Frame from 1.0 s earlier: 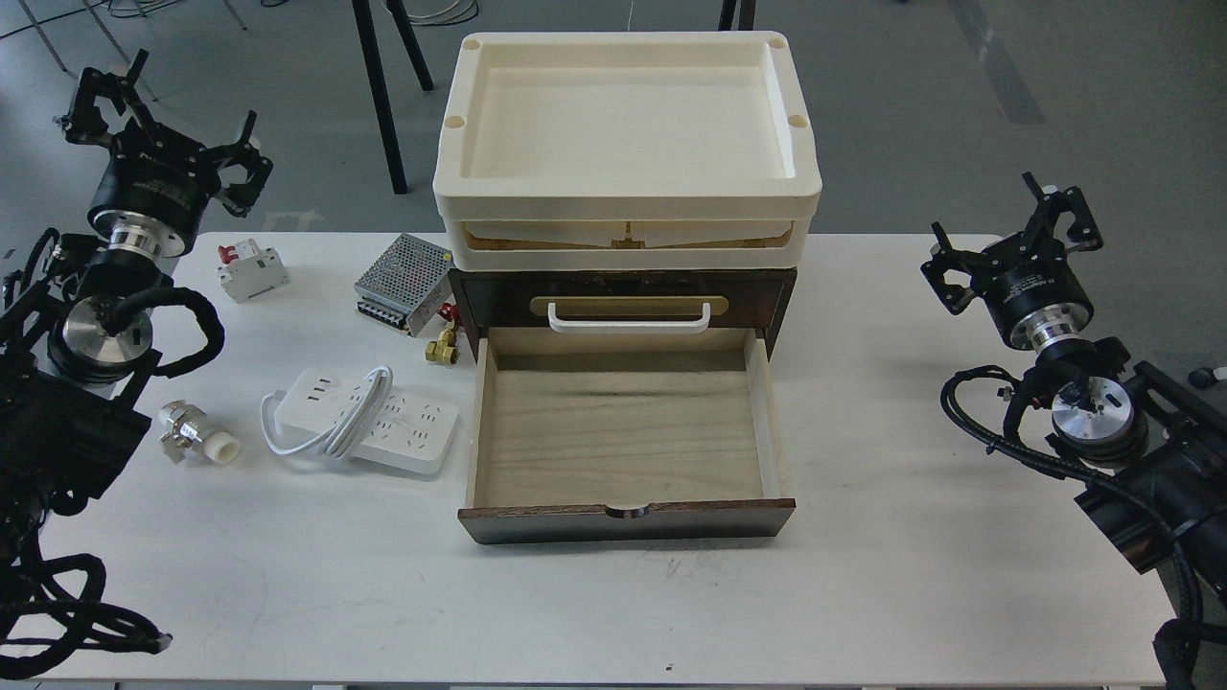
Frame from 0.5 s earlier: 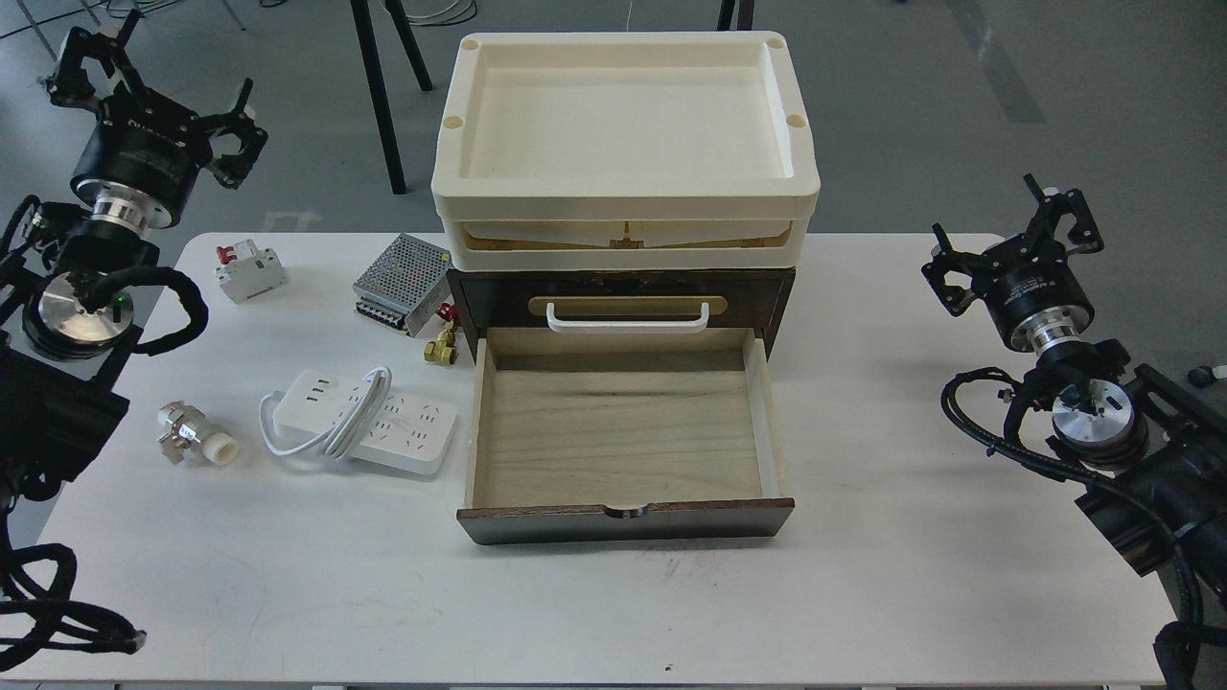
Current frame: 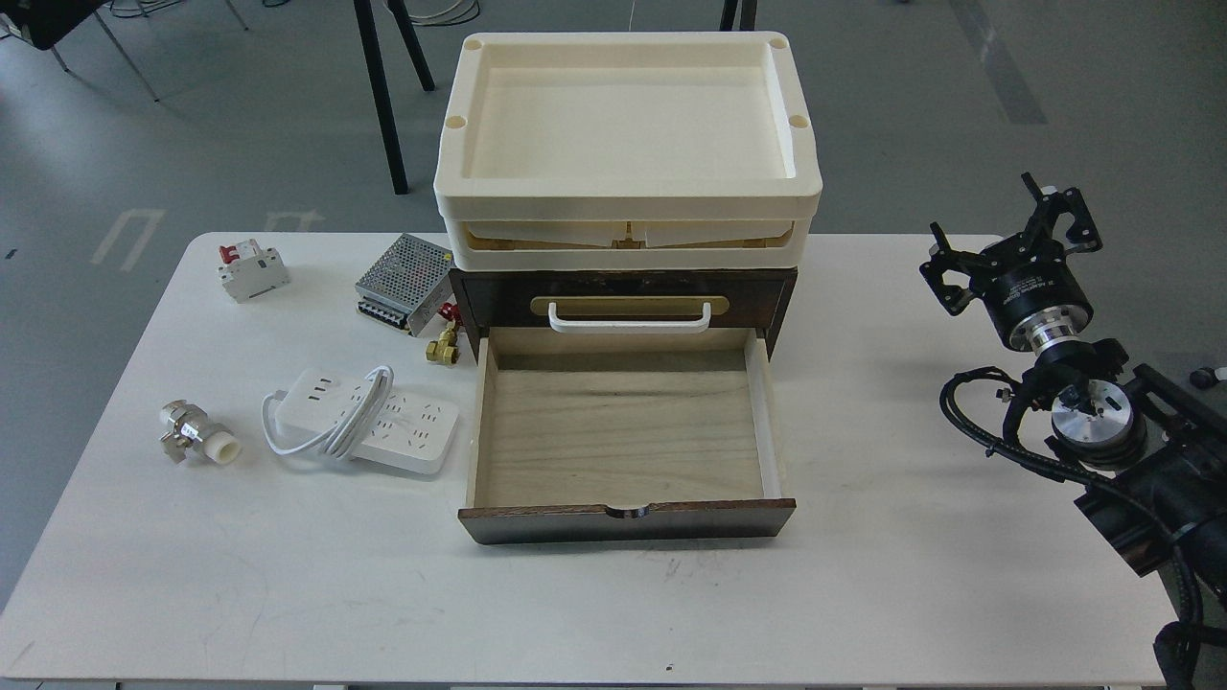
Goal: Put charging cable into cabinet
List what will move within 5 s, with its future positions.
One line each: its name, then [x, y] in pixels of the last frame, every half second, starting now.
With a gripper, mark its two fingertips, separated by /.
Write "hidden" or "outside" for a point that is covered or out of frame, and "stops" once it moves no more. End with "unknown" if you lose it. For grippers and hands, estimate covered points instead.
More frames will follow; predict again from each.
white power strip with coiled cable: [364, 420] [364, 420] [364, 420] [353, 417] [346, 335] [343, 143] [408, 8] [774, 201] [730, 408] [671, 425] [635, 420]
robot's left gripper: outside [328, 174]/[265, 171] [392, 374]/[336, 346] [360, 396]/[336, 386] [351, 364]/[346, 362] [236, 116]/[230, 116] outside [757, 188]/[752, 185] [717, 395]/[712, 393] [619, 379]/[612, 377] [625, 383]/[575, 368]
robot's right gripper: [1024, 181]/[940, 225] [1024, 184]/[940, 228] [1023, 185]/[939, 229] [1022, 185]/[938, 230] [1022, 185]/[939, 230] [1020, 185]/[937, 230] [1051, 177]/[962, 217] stops

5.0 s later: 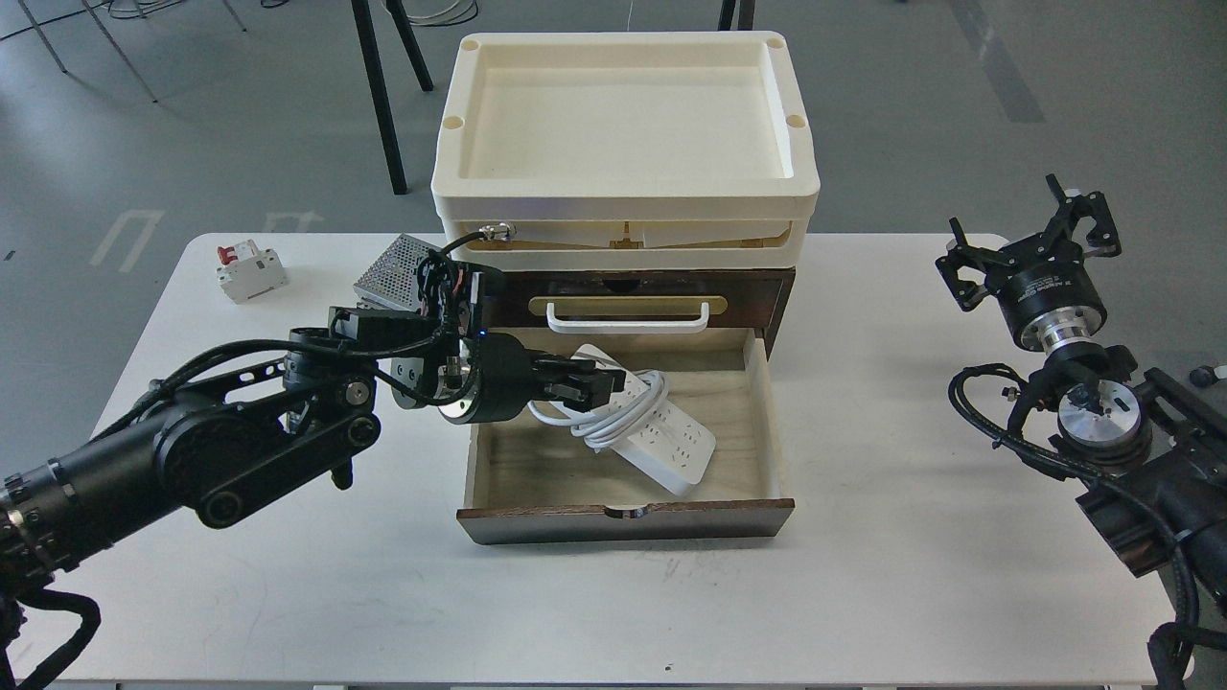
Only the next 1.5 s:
robot's left gripper: [625, 383]/[575, 368] [665, 79]/[645, 134] outside [146, 94]/[242, 146]

